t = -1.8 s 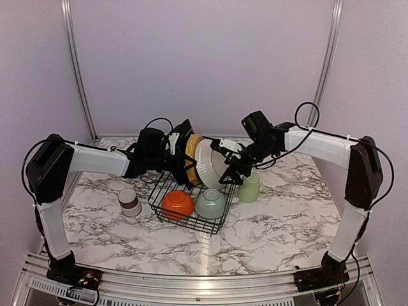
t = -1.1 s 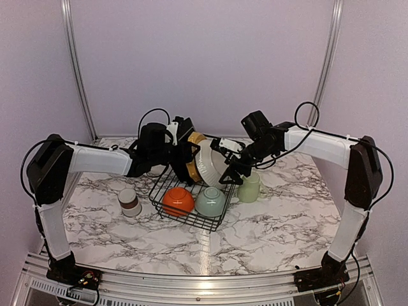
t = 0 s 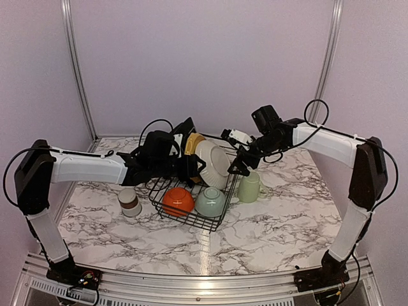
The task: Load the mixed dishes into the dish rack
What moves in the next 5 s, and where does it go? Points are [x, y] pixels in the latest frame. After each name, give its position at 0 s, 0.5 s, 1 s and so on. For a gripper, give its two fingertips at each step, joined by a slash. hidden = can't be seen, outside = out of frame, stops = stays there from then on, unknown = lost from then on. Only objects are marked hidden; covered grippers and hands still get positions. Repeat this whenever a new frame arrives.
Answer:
white ribbed bowl: [212, 164] [212, 164] [213, 164] [217, 162] [219, 158] [218, 147] [212, 137] [207, 146] [204, 152] [202, 155] [201, 158]
robot's left gripper: [191, 165]/[205, 165] [196, 172]/[209, 170] [205, 167]/[212, 166] [218, 155]/[220, 154] [219, 153]/[221, 152] [217, 139]/[219, 138] [211, 131]/[212, 130] [206, 138]/[208, 138] [204, 145]/[206, 145] [197, 143]/[207, 142] [187, 124]/[201, 124]
robot's right gripper: [229, 171]/[238, 154] [229, 170]/[238, 152] [229, 170]/[238, 152] [229, 171]/[239, 153] [230, 171]/[239, 153] [233, 164]/[243, 146] stops

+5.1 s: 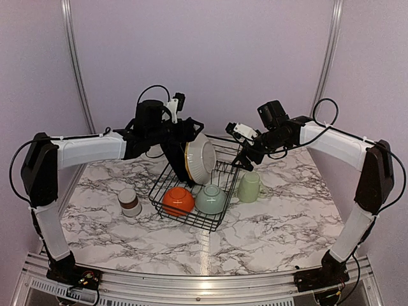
robot's left gripper: [190, 125]/[204, 127] [200, 167]/[209, 176] [206, 180]/[219, 194] [203, 179]/[216, 193] [201, 173]/[216, 187] [188, 139]/[208, 153] [140, 165]/[160, 175] [129, 167]/[149, 175] [145, 168]/[162, 175] [175, 179]/[188, 192] [175, 184]/[186, 202]
robot's right gripper: [233, 165]/[243, 146] [234, 167]/[244, 149] [233, 168]/[243, 150] [233, 168]/[243, 150] [235, 167]/[245, 148] [260, 168]/[269, 153] [262, 190]/[267, 176] [260, 190]/[262, 185] [261, 188]/[262, 186] stops

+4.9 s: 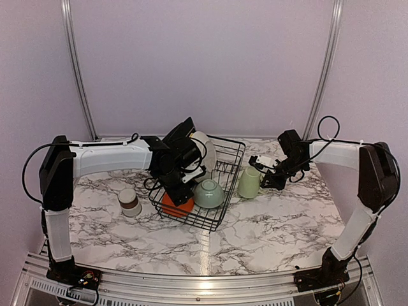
orange bowl: [177, 203] [179, 195] stops
light green mug: [251, 183] [251, 180] [249, 170] [225, 165] [210, 172] [202, 189] [200, 200] [202, 204] stops
robot's left gripper: [173, 185]/[185, 202] [177, 182]/[187, 200] [178, 166]/[191, 185] [145, 147]/[166, 160] [126, 163]/[147, 172] [126, 168]/[146, 177] [126, 169]/[146, 177] [126, 169]/[146, 178] [126, 170]/[146, 178] [127, 178]/[147, 187] [120, 186]/[140, 194]
robot's right gripper: [262, 186]/[263, 184] [262, 186]/[262, 184] [266, 170]/[267, 168] [242, 155]/[242, 153] [217, 173]/[217, 171] [212, 191]/[211, 189] [213, 196]/[212, 194] [215, 201]/[213, 199] [214, 201]/[209, 193] [221, 190]/[216, 180] [234, 174]/[231, 160]

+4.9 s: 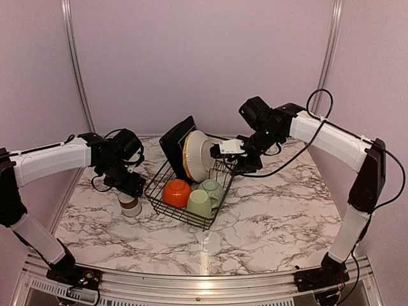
white cup with brown band: [129, 203] [130, 202] [131, 202] [134, 176] [154, 171] [171, 185] [177, 199] [177, 199] stops
robot's left gripper: [121, 185]/[141, 194] [117, 186]/[138, 192] [121, 193]/[137, 199] [121, 170]/[137, 175] [145, 153]/[161, 159] [159, 171]/[172, 179] [166, 188]/[177, 198] [167, 187]/[178, 197] [175, 183]/[186, 192] [174, 184]/[185, 195] [174, 185]/[185, 196]
robot's right gripper: [232, 175]/[229, 162] [234, 172]/[233, 158] [234, 172]/[234, 157] [234, 173]/[235, 159] [236, 174]/[236, 160] [236, 175]/[236, 161] stops

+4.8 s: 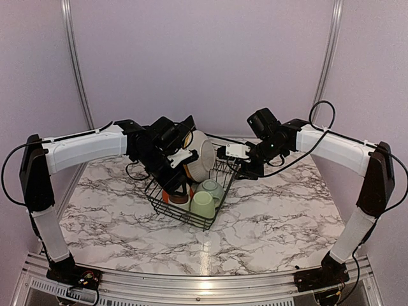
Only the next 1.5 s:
robot's left gripper: [173, 185]/[184, 196] [171, 181]/[185, 197] [167, 174]/[183, 191] [130, 130]/[154, 140]
robot's right gripper: [236, 178]/[237, 163] [236, 178]/[237, 164] [236, 177]/[237, 163] [270, 133]/[286, 119]

